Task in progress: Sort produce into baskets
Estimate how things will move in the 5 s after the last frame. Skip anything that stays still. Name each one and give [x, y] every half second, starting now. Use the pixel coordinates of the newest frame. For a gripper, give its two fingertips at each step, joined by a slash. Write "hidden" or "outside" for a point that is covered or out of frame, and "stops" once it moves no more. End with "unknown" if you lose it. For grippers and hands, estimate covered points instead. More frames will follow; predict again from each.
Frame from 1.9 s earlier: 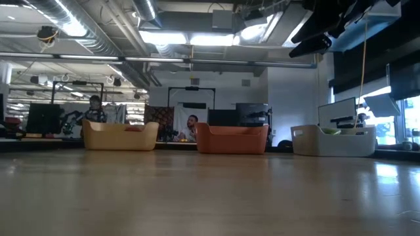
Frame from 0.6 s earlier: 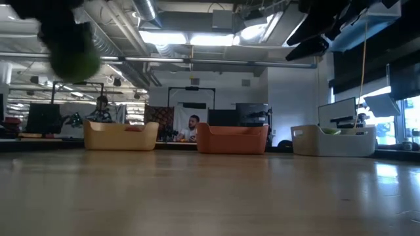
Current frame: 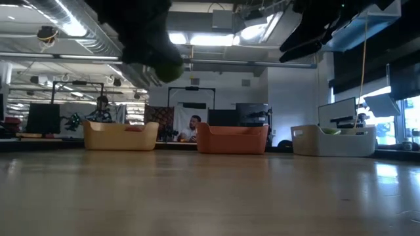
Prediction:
light green lime: [168, 67] [187, 64] [203, 80] [207, 107] [211, 115] hidden hidden hidden hidden hidden hidden
robot's left gripper: [176, 73]/[182, 65] [192, 66]/[199, 60] [211, 73]/[219, 68] [208, 106]/[216, 104] [211, 115]/[219, 114] [209, 115]/[221, 112] [206, 88]/[218, 83] [210, 80]/[220, 73] [205, 86]/[212, 76] [142, 89]/[141, 68] [30, 95]/[14, 62]
robot's right gripper: [281, 51]/[281, 61] [281, 55]/[281, 61] [283, 57]/[281, 61] [281, 56]/[280, 59] [283, 58]/[281, 61] [283, 58]/[281, 61] [283, 59]/[281, 61] [284, 59]/[281, 61] [288, 54]/[283, 64] [296, 60]/[289, 74] [295, 62]/[288, 76]

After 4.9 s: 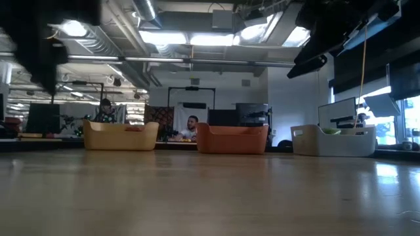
green cucumber: hidden hidden hidden hidden hidden hidden [17, 75] [59, 75] [130, 75] [184, 74] [214, 69]
robot's left gripper: [54, 95]/[40, 66] outside outside outside outside outside outside [98, 85]/[102, 74] [169, 67]/[173, 58] [202, 45]/[207, 37] [221, 42]/[227, 35]
robot's right gripper: [296, 63]/[289, 77] [294, 61]/[287, 75] [294, 61]/[287, 75] [294, 62]/[287, 75] [295, 62]/[288, 76] [295, 62]/[288, 76] [295, 62]/[288, 76] [295, 62]/[288, 76] [294, 61]/[287, 75] [287, 51]/[281, 67] [279, 46]/[271, 66]

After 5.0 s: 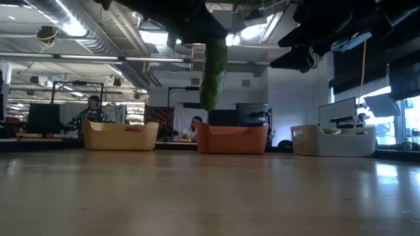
green cucumber: [214, 69] [226, 77] [238, 64] [238, 63] [238, 62] [260, 55] [302, 80] [320, 104] [326, 119] [332, 125] [335, 125]
robot's left gripper: [221, 42]/[227, 35] [232, 47]/[238, 41] [237, 30]/[244, 23] [238, 29]/[244, 22] [237, 29]/[246, 15] [221, 29]/[231, 10] [201, 55]/[210, 40] [198, 59]/[206, 45] [196, 61]/[204, 48] [197, 60]/[205, 47] [200, 57]/[208, 43]
robot's right gripper: [279, 46]/[271, 66] [275, 46]/[266, 69] [247, 49]/[240, 73] [228, 41]/[226, 55] [228, 44]/[227, 52] [251, 43]/[251, 49] [295, 70]/[297, 69] [307, 100]/[310, 96] [314, 123]/[312, 118] [324, 128]/[322, 122] [316, 116]/[316, 106]

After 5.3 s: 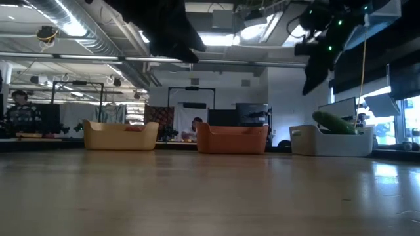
robot's left gripper: [198, 60]/[205, 49] [134, 83]/[124, 63] [9, 103]/outside [21, 109]/outside [21, 110]/outside [4, 105]/outside outside outside outside outside [15, 136]/outside
robot's right gripper: [304, 93]/[308, 87] [280, 52]/[278, 62] [278, 28]/[270, 41] [273, 42]/[265, 54] [274, 44]/[266, 55] [275, 45]/[267, 56] [274, 44]/[266, 55] [274, 45]/[266, 55] [276, 47]/[267, 57] [279, 50]/[271, 61] [316, 76]/[309, 87]

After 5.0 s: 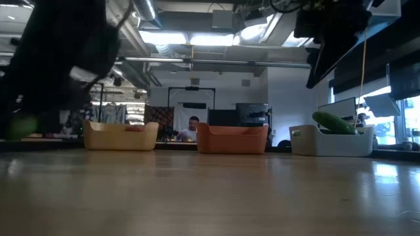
small dark green lime: [19, 127] [114, 86] [167, 84] [198, 100] [215, 102] hidden hidden hidden hidden hidden hidden
robot's left gripper: [15, 136]/outside [124, 99]/[121, 97] [183, 90]/[190, 86] [204, 109]/[213, 106] [218, 107]/[226, 106] [215, 110]/[229, 108] [216, 74]/[228, 68] [202, 49]/[207, 37] [146, 55]/[141, 37] [22, 46]/outside outside
robot's right gripper: [316, 76]/[309, 87] [308, 82]/[305, 88] [303, 83]/[302, 86] [292, 77]/[293, 81] stops

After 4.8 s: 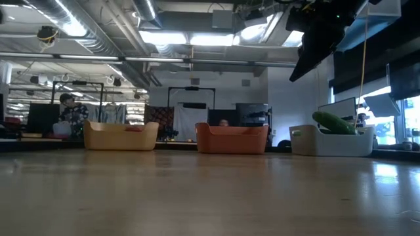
red apple: hidden hidden hidden hidden hidden hidden hidden [1, 63] [57, 61] [103, 78] [116, 102]
robot's left gripper: outside outside outside outside outside outside outside outside [65, 63]/[74, 59] [85, 88]/[99, 94] [109, 107]/[123, 111]

